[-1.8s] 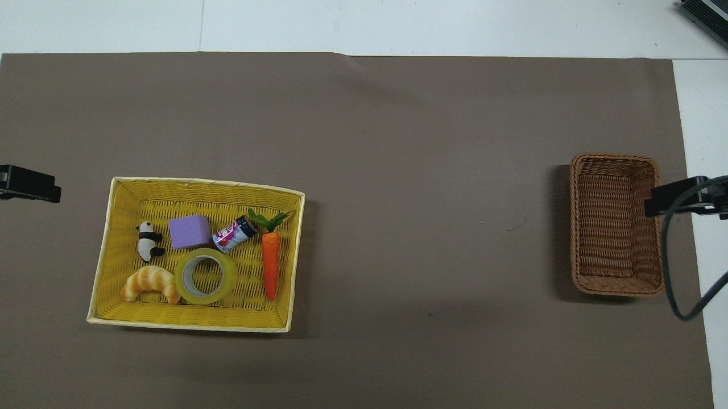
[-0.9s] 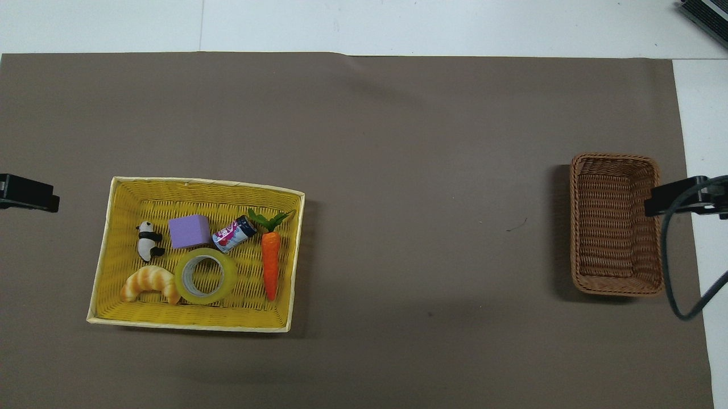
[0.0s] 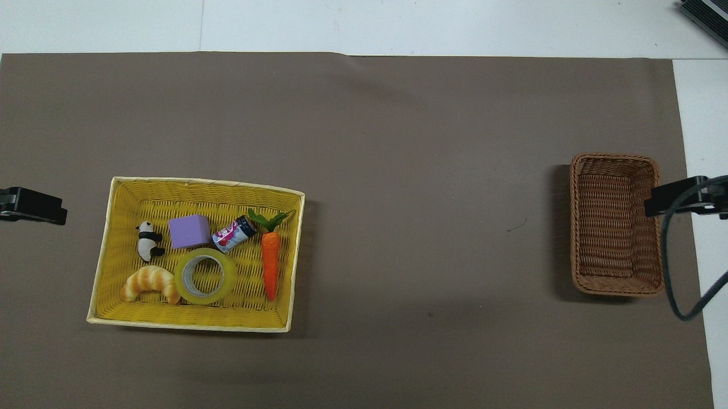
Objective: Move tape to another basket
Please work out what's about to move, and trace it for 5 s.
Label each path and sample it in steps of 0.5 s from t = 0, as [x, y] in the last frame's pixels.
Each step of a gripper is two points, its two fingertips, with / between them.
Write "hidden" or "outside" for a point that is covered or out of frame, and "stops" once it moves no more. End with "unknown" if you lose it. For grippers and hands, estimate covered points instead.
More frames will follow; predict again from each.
robot's left gripper: [58, 216]/outside [62, 223]/outside [77, 234]/[11, 235] [109, 247]/[48, 247] [118, 256]/[60, 256] [138, 264]/[84, 264] [163, 270]/[114, 271] [186, 273]/[140, 276] [208, 276]/[167, 281] [197, 277]/[186, 278] [195, 279]/[185, 280]

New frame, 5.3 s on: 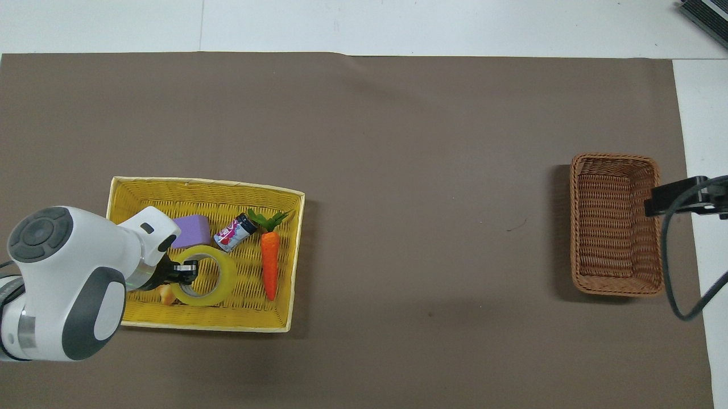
yellow tape roll: [204, 275] [186, 267] [197, 258] [234, 255] [297, 263] [364, 270] [409, 276] [428, 265] [434, 256] [438, 255] [452, 253]
robot's left gripper: [187, 277]/[177, 279] [168, 268]/[157, 269] [155, 256]/[142, 258] [211, 260]/[199, 262] [277, 272]/[264, 275] [346, 274]/[334, 278] [393, 289]/[381, 292] [409, 266]/[396, 270] [413, 260]/[401, 264] [416, 262]/[404, 266] [427, 256]/[402, 265]
robot's right gripper: [719, 212]/[650, 209] [719, 212]/[650, 209] [719, 214]/[650, 211] [682, 215]/[619, 213] [574, 211]/[526, 209] [489, 220]/[454, 199] [449, 227]/[423, 199] [443, 250]/[420, 226] [450, 249]/[429, 230] [446, 248]/[435, 239] [445, 247]/[436, 238]

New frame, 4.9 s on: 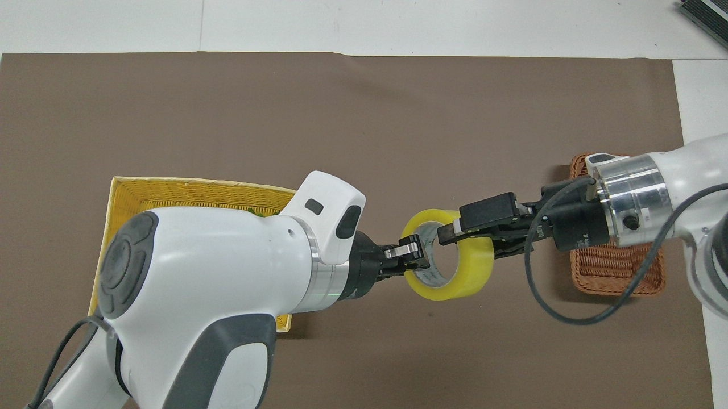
yellow tape roll: [447, 254] [469, 247] [512, 236] [598, 230] [633, 206] [625, 199] [615, 204] [609, 211] [608, 221] stops
robot's left gripper: [423, 259]/[406, 265] [412, 244]/[361, 269] [301, 234]/[250, 261] [184, 228]/[127, 243] [72, 223]/[5, 228] [62, 205]/outside stops
robot's right gripper: [445, 247]/[435, 239] [449, 240]/[444, 235] [490, 230]/[485, 225] [578, 229]/[570, 227] [616, 215]/[607, 218] [614, 203]/[607, 209] [603, 219]/[597, 225] [598, 226]/[592, 233] [613, 209]/[590, 236] [630, 192]/[590, 212] [609, 202]/[558, 203]

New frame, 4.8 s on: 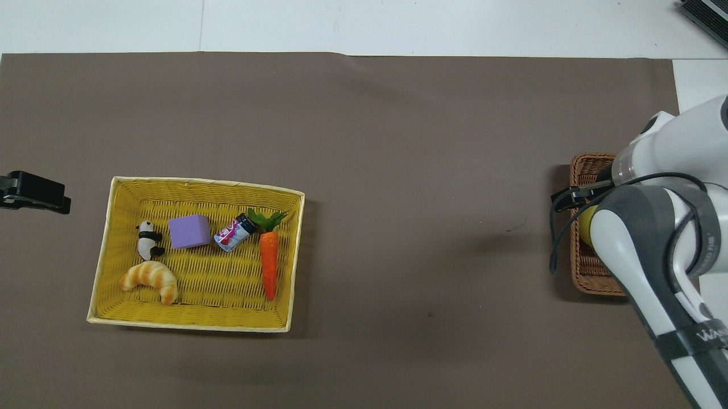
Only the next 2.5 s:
robot's right gripper: [606, 199]/[558, 205] [652, 201]/[592, 199] [722, 201]/[652, 195] [712, 214]/[645, 206] [717, 217]/[651, 210] [716, 218]/[650, 213]

